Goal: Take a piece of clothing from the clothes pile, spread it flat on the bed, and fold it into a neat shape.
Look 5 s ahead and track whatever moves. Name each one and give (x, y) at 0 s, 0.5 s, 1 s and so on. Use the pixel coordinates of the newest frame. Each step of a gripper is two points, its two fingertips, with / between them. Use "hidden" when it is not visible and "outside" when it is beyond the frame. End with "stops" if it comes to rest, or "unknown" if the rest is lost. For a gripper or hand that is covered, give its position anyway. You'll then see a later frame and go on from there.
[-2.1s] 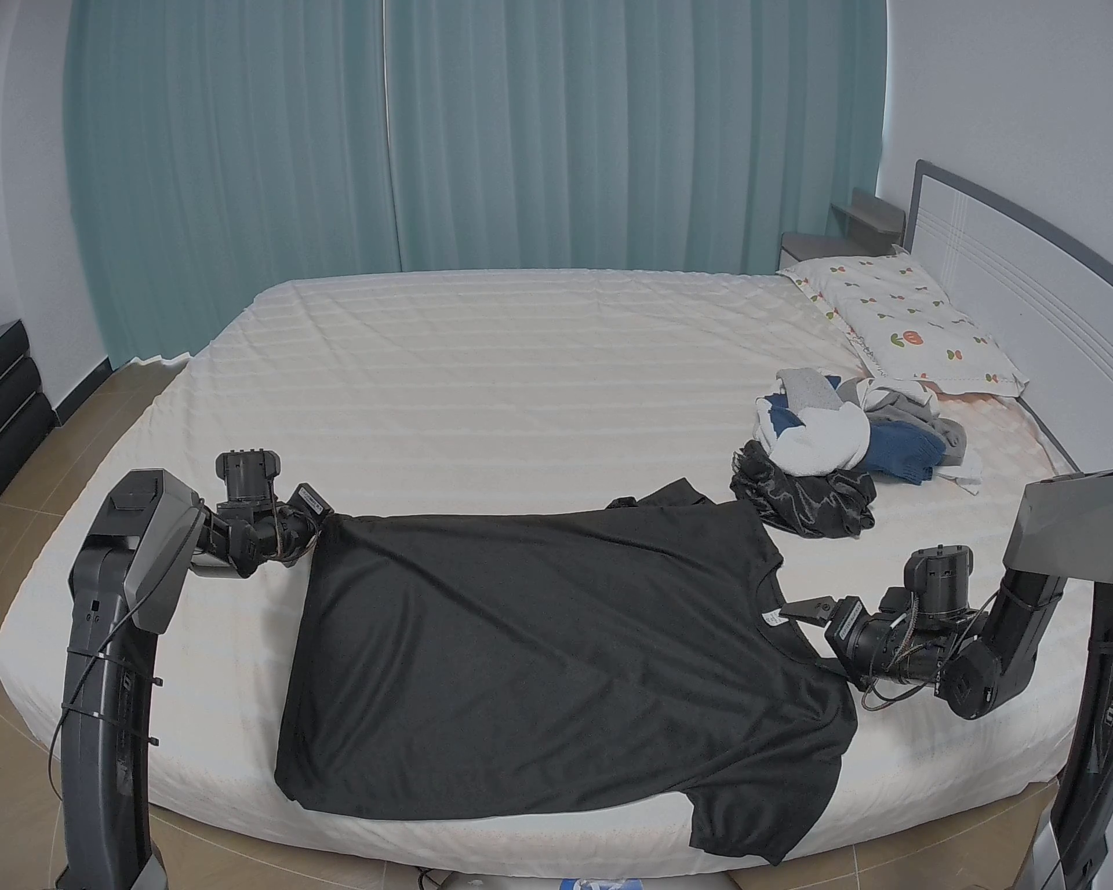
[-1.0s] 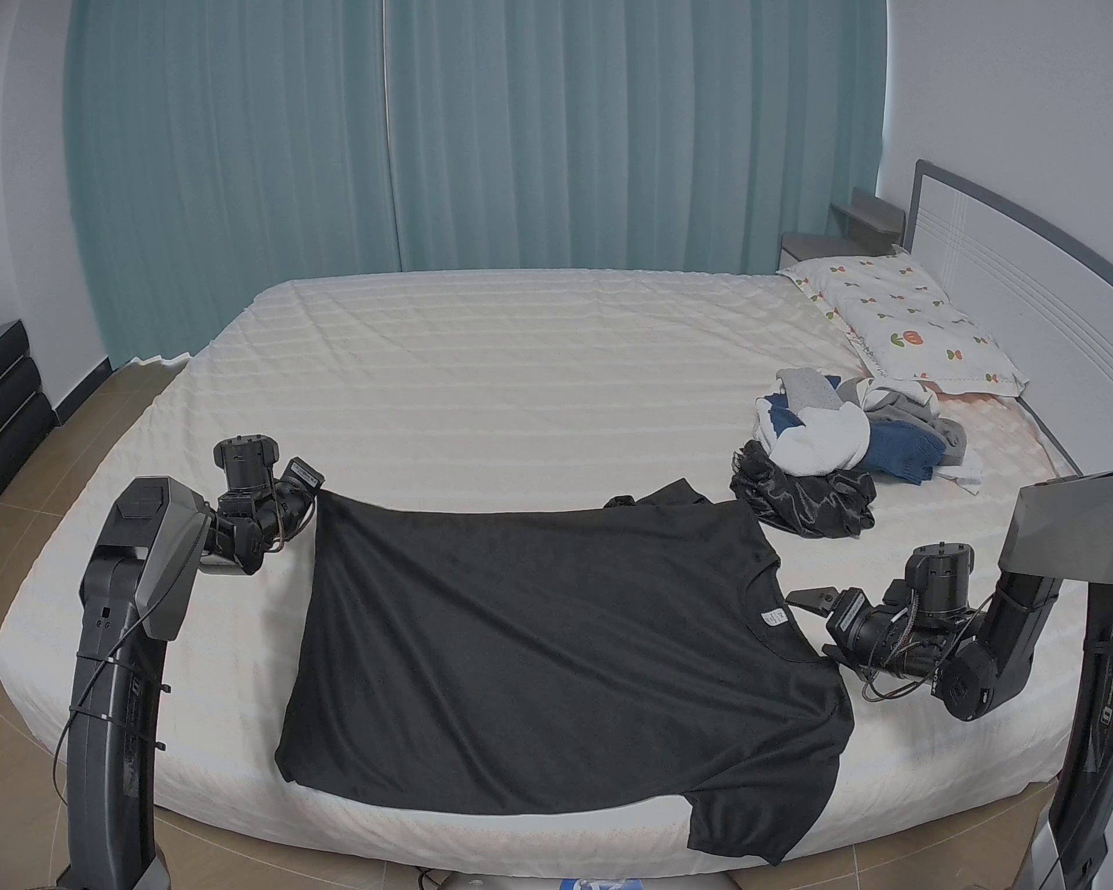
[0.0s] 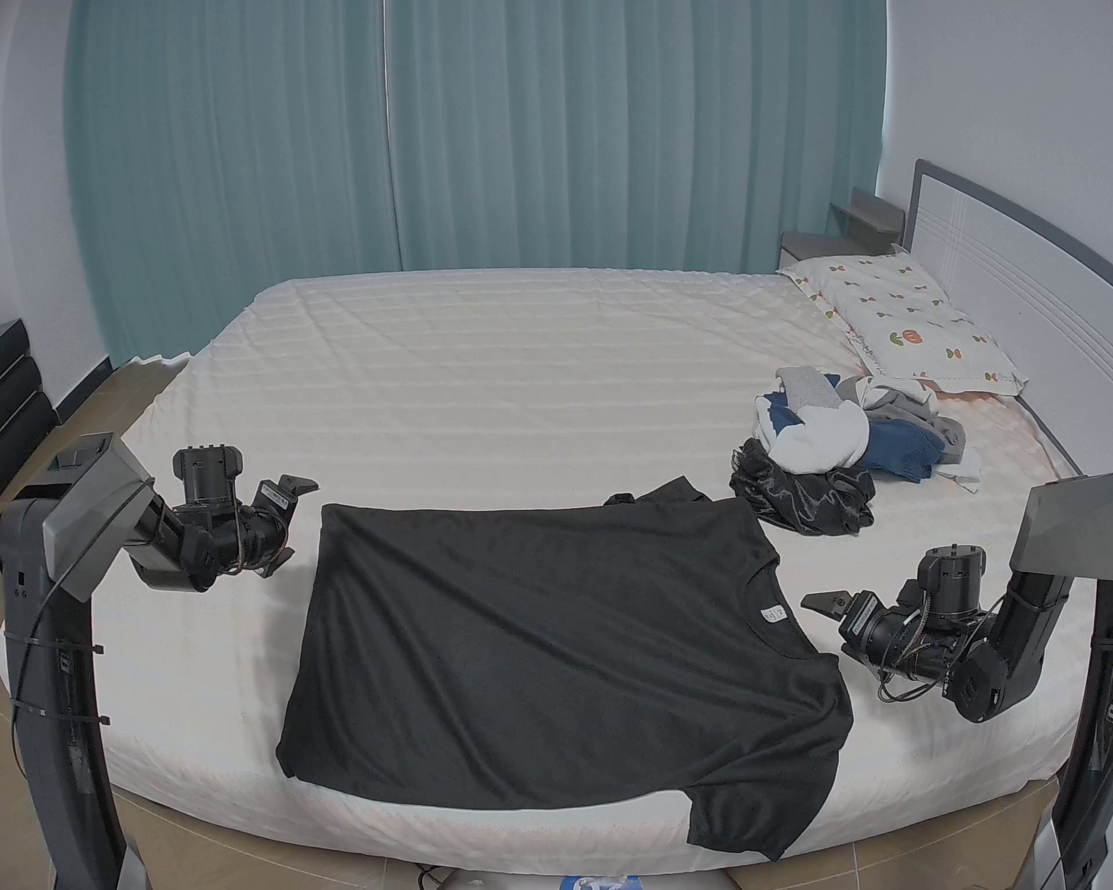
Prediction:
black t-shirt: (567, 657) (564, 621) (563, 612) (563, 612) (561, 610) (560, 610) (560, 611) (558, 615) (554, 621) stops
robot's left gripper: (292, 547)/(315, 486) (294, 642)/(327, 583) (291, 689)/(345, 651) (293, 703)/(351, 671) (300, 703)/(305, 701) (296, 703)/(300, 702) (294, 700)/(299, 699) (279, 702)/(284, 701) (263, 696)/(268, 695) (238, 706)/(298, 692) (241, 680)/(299, 644)
robot's right gripper: (808, 595)/(845, 640) (811, 598)/(849, 643) (811, 599)/(849, 644) (811, 599)/(848, 644) (807, 628)/(853, 660) (780, 681)/(831, 698) (800, 720)/(803, 720) (803, 752)/(806, 752) (794, 774)/(797, 773) (783, 765)/(813, 761) (785, 675)/(832, 692)

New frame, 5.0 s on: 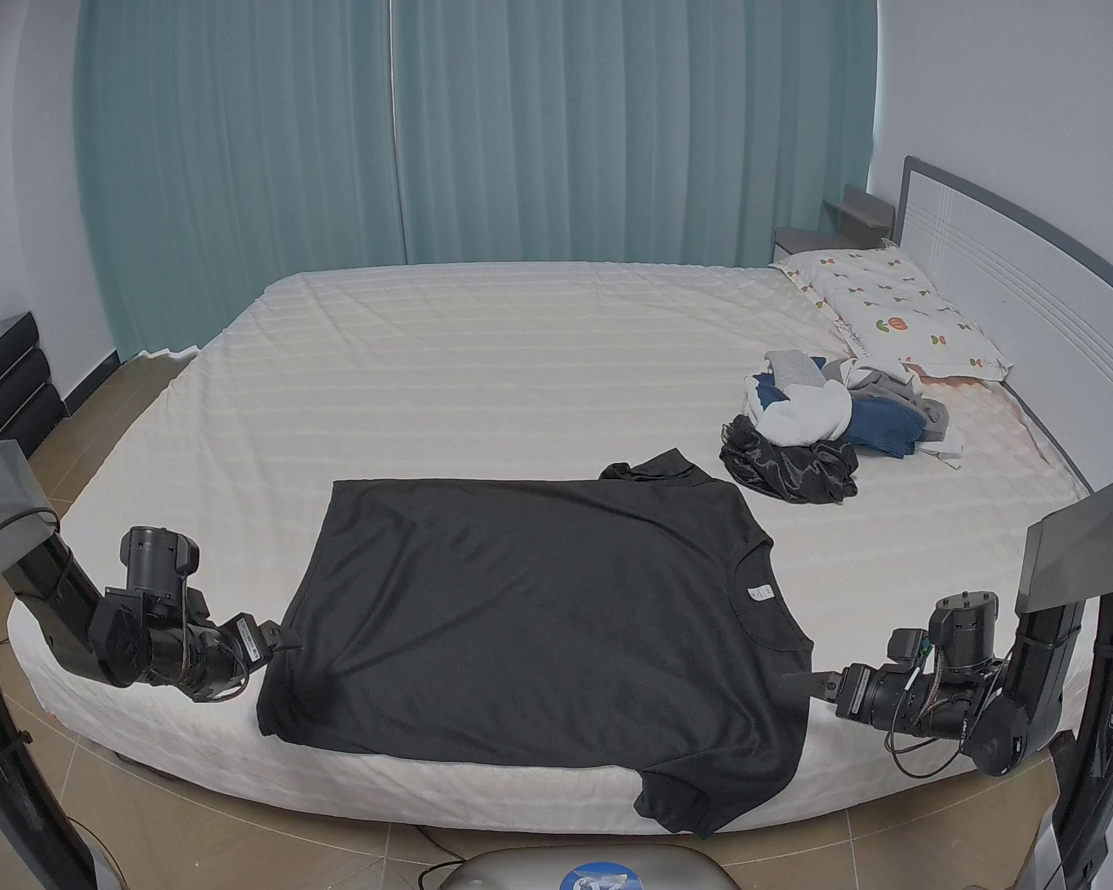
black t-shirt: (548, 626) (558, 626) (579, 648) (599, 670) (616, 688) stops
robot's left gripper: (241, 680)/(299, 644) (249, 660)/(303, 617) (263, 670)/(314, 622) (290, 664)/(337, 608) (304, 662)/(348, 602) (318, 663)/(358, 602) stops
robot's right gripper: (785, 675)/(832, 692) (790, 629)/(832, 656) (788, 607)/(829, 637) (769, 548)/(811, 586) (744, 473)/(789, 517) (728, 473)/(773, 515) (705, 487)/(750, 526) (690, 471)/(731, 508) (718, 421)/(752, 456) (718, 399)/(753, 432) (755, 447)/(794, 476)

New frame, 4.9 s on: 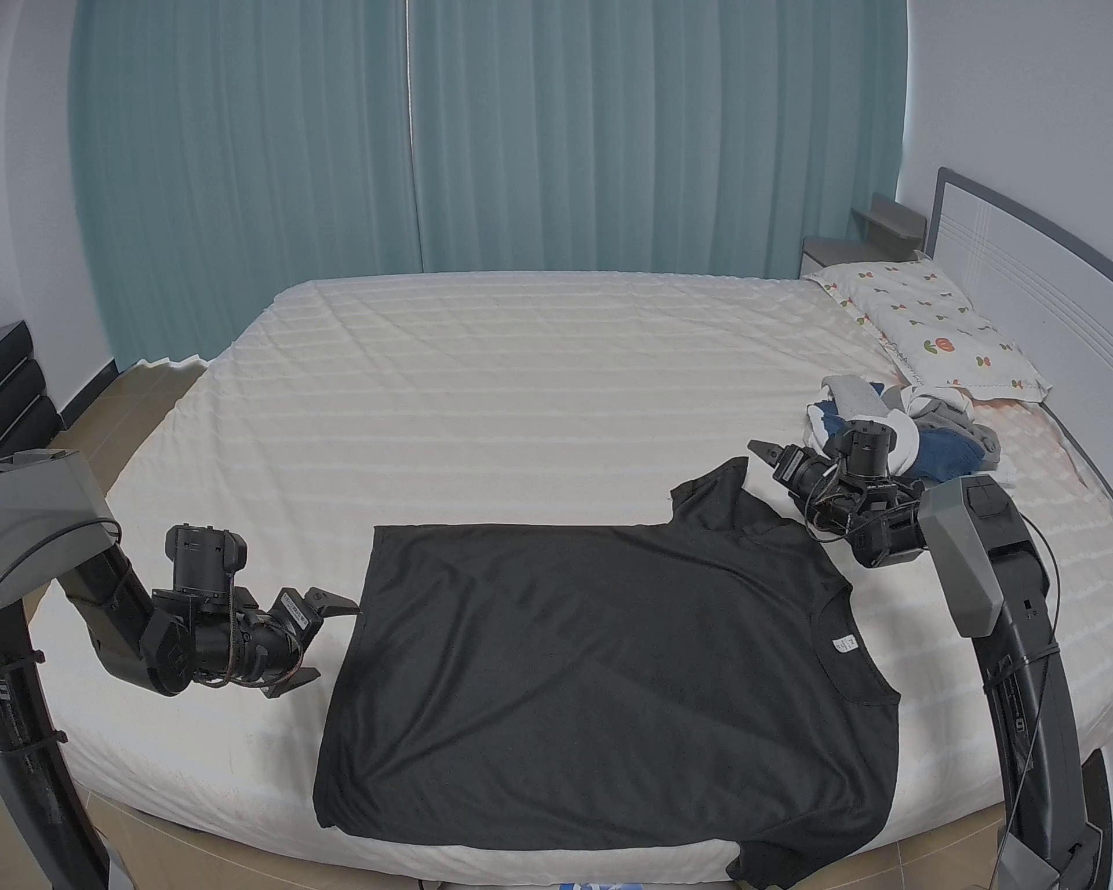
black t-shirt: (617, 683) (617, 683) (617, 683) (621, 680) (621, 680) (620, 668) (618, 645) (617, 633) (595, 634) stops
robot's left gripper: (319, 670)/(358, 608) (319, 670)/(358, 609) (319, 670)/(358, 609) (319, 670)/(358, 608) (319, 670)/(358, 609) (320, 673)/(358, 612) (320, 696)/(365, 647) (328, 712)/(376, 665) (318, 704)/(367, 659) (294, 729)/(354, 705) (311, 745)/(378, 730)
robot's right gripper: (753, 439)/(792, 468) (752, 472)/(791, 501) (774, 495)/(776, 496) (797, 474)/(799, 476) (778, 456)/(817, 488) (790, 503)/(831, 536) (817, 577)/(857, 615) (830, 592)/(866, 635) stops

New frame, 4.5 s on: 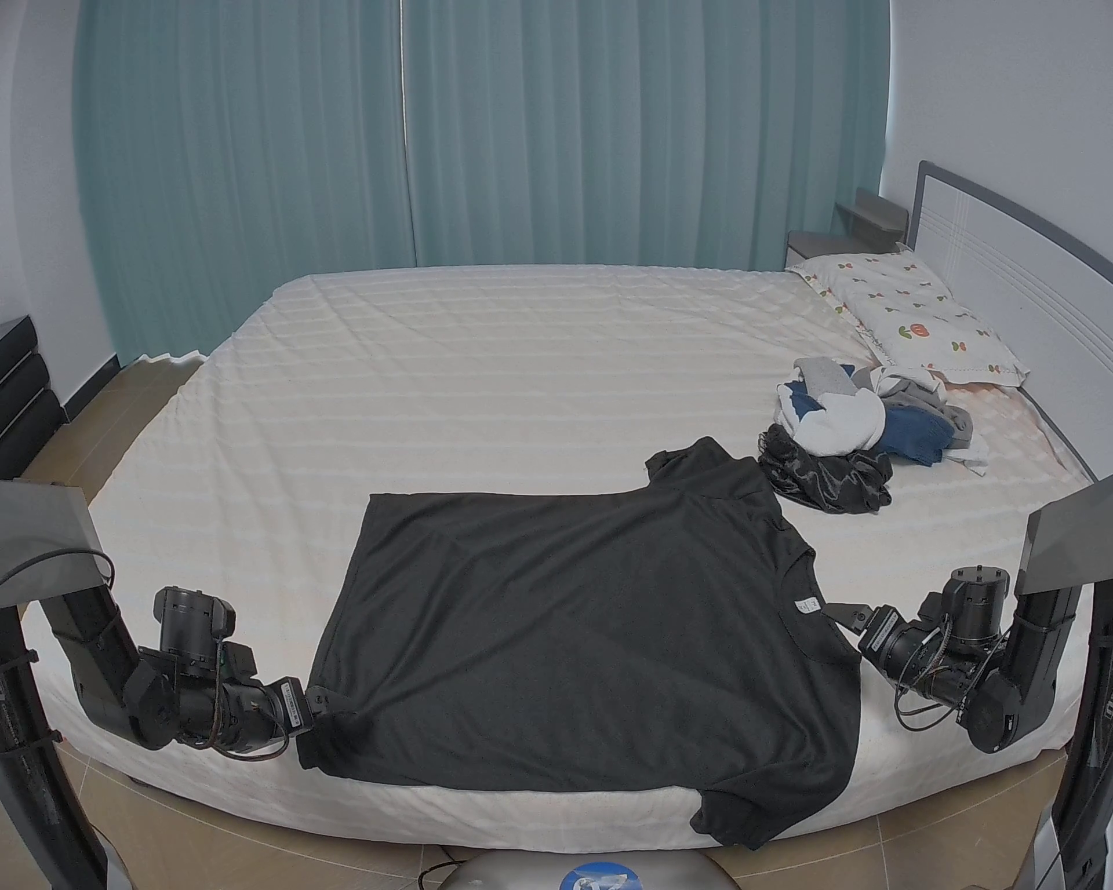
robot's left gripper: (294, 729)/(354, 705) (311, 745)/(378, 730) (323, 736)/(327, 736) (313, 729)/(317, 727) (312, 720)/(316, 719) (312, 719)/(316, 718) (308, 712)/(312, 710) stops
robot's right gripper: (829, 603)/(866, 645) (829, 600)/(866, 642) (824, 608)/(862, 649) (818, 653)/(861, 682) (822, 683)/(868, 705) (833, 677)/(849, 685) (834, 627)/(836, 628) (808, 588)/(837, 604) (823, 642)/(863, 667) (791, 724)/(836, 731) (804, 724)/(824, 727)

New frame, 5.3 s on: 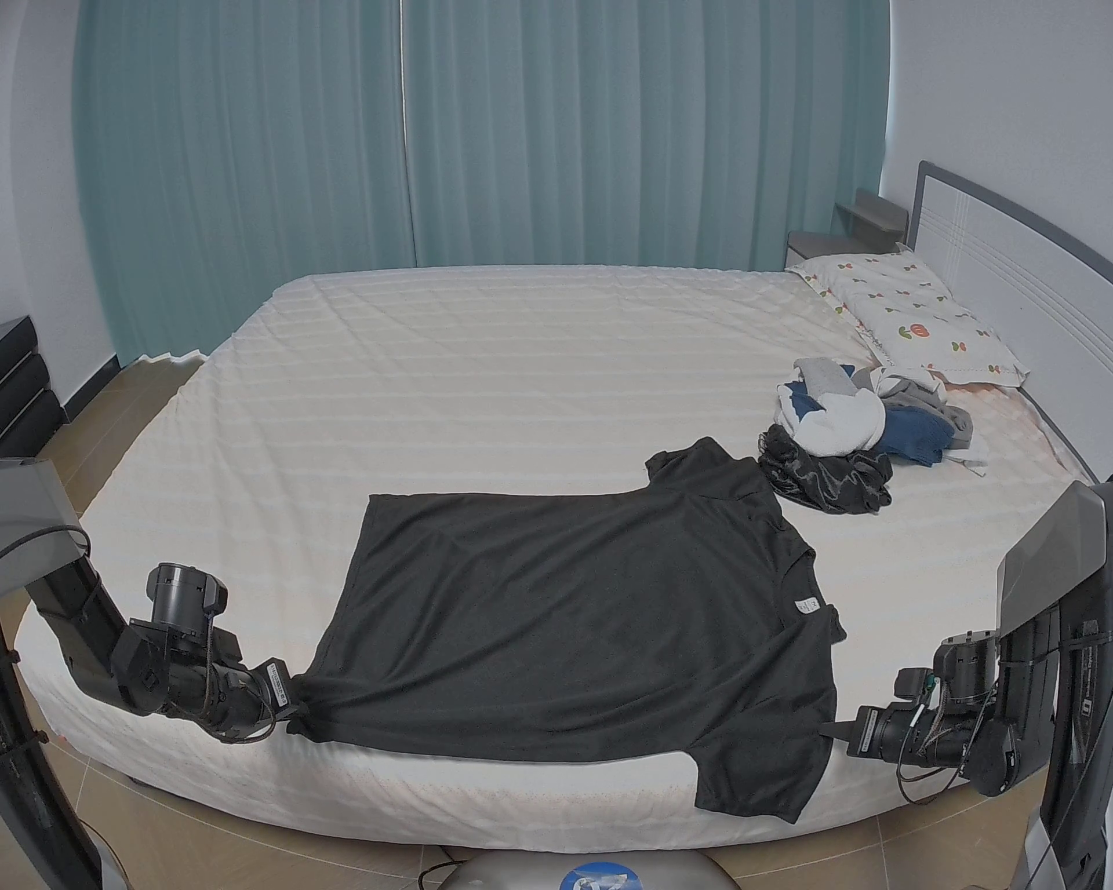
black t-shirt: (591, 624) (594, 633) (593, 641) (588, 654) (587, 645) (588, 628) (587, 621) stops
robot's left gripper: (303, 711)/(307, 709) (297, 713)/(301, 712) (284, 742)/(288, 741) (277, 774)/(281, 774) (276, 747)/(281, 746) (287, 702)/(290, 699) (297, 665)/(299, 661) (299, 655)/(301, 651) (303, 651)/(306, 648) (301, 656)/(318, 630) (299, 661)/(340, 597)
robot's right gripper: (824, 724)/(827, 725) (856, 747)/(859, 748) (871, 775)/(874, 775) (878, 782)/(882, 782) (881, 727)/(883, 726) (863, 634)/(866, 635) (846, 607)/(848, 608) (830, 597)/(833, 598) (816, 596)/(819, 598) (799, 597)/(825, 614) (806, 576)/(843, 610)

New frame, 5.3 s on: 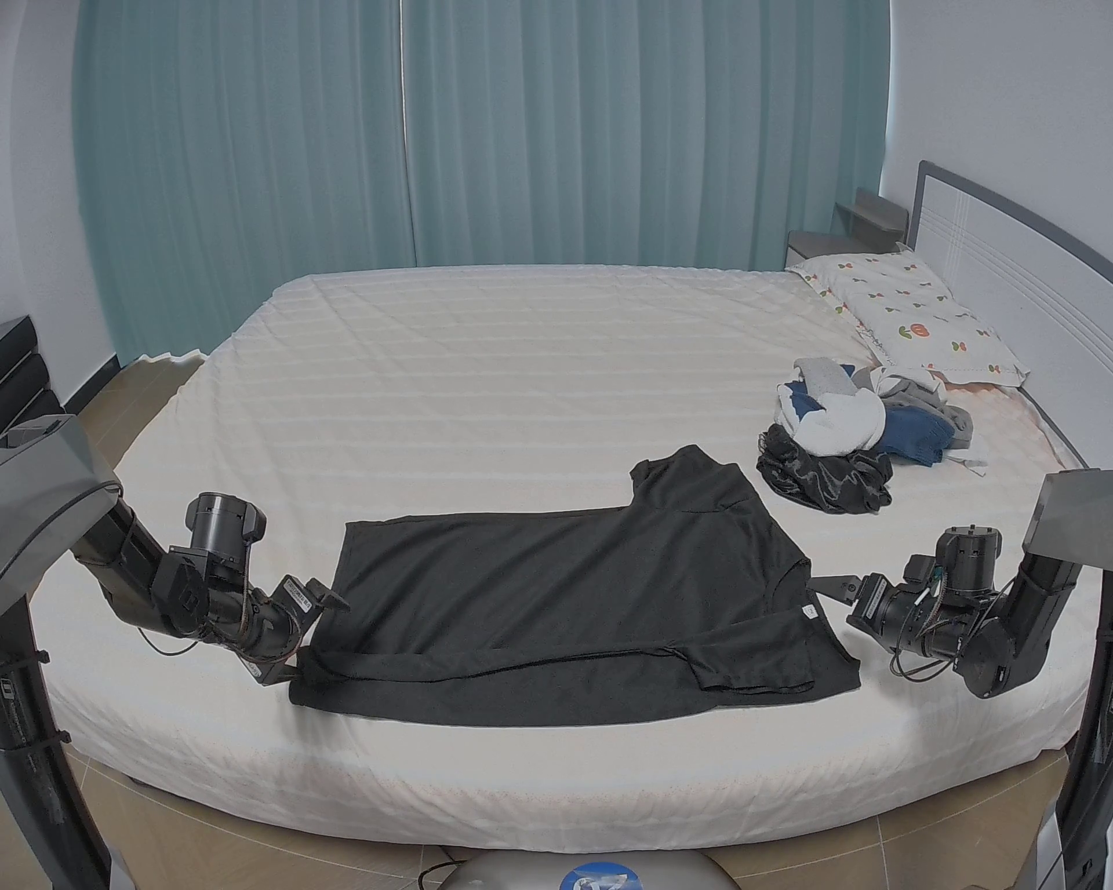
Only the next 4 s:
robot's left gripper: (302, 669)/(347, 609) (316, 665)/(347, 628) (322, 627)/(324, 624) (321, 615)/(323, 612) (292, 637)/(325, 572) (294, 642)/(334, 582) (303, 635)/(356, 598) (327, 642)/(386, 613) (330, 615)/(379, 569)
robot's right gripper: (814, 578)/(851, 612) (815, 577)/(852, 612) (814, 579)/(852, 613) (812, 580)/(850, 614) (807, 586)/(845, 620) (794, 596)/(836, 628) stops

